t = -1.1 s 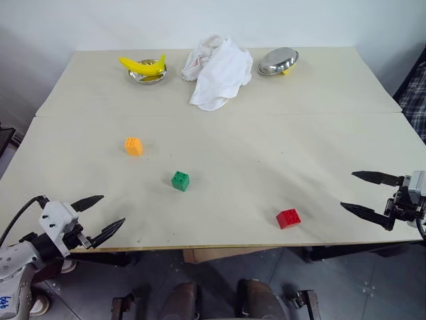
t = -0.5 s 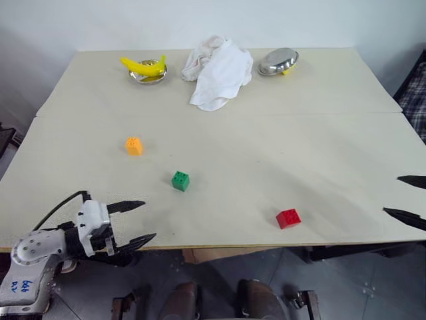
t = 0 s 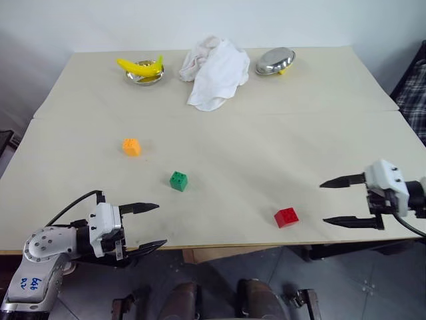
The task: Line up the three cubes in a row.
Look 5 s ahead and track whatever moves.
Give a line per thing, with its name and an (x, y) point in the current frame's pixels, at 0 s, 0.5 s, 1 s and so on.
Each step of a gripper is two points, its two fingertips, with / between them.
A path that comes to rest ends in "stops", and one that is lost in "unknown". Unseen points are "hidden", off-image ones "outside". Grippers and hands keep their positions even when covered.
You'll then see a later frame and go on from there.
red cube: (286, 217) (288, 219) (288, 207) (287, 180) (272, 185) (269, 184) (271, 184) (273, 185) (275, 185) stops
green cube: (178, 181) (180, 181) (180, 181) (179, 181) (178, 181) (177, 181) (179, 181) (182, 180) (183, 179) (192, 178) (225, 180)
orange cube: (132, 147) (134, 146) (134, 146) (132, 147) (130, 147) (129, 147) (132, 147) (135, 145) (138, 145) stops
left gripper: (160, 206)/(167, 240) (169, 204)/(176, 239) (167, 199)/(176, 233) (166, 195)/(176, 227) (163, 195)/(174, 227) (163, 195)/(173, 226) (114, 206)/(134, 228) (116, 195)/(140, 214) (156, 175)/(180, 190) (181, 174)/(199, 184) (220, 176)/(227, 189)
right gripper: (319, 186)/(322, 219) (280, 199)/(289, 229) (288, 199)/(287, 217) (288, 172)/(285, 190) (272, 176)/(271, 193) (265, 171)/(271, 197) (299, 171)/(301, 200) (321, 175)/(319, 206) (321, 175)/(320, 208) (326, 182)/(324, 215) (343, 192)/(337, 224)

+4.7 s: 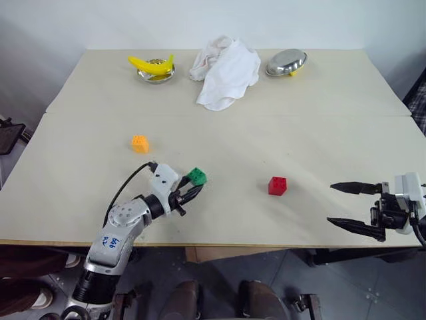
green cube: (197, 177) (244, 182) (241, 185) (238, 184) stops
orange cube: (140, 144) (140, 143) (142, 143) (138, 144) (135, 144) (138, 144) (137, 144) (136, 144) (155, 159) (181, 175) (204, 185)
left gripper: (188, 177)/(203, 185) (241, 175)/(244, 191) (238, 179)/(240, 194) (214, 177)/(219, 198) (190, 175)/(198, 201) (115, 188)/(140, 201) (108, 162)/(137, 166) (126, 143)/(146, 146) (150, 157)/(160, 167) (177, 170)/(183, 185) (200, 178)/(204, 193)
right gripper: (329, 186)/(326, 218) (351, 197)/(345, 229) (353, 199)/(345, 231) (340, 191)/(334, 223) (328, 184)/(324, 216) (320, 174)/(313, 205) (314, 172)/(307, 204) (308, 176)/(300, 207) (312, 182)/(304, 211) (318, 186)/(310, 216) (321, 191)/(313, 221)

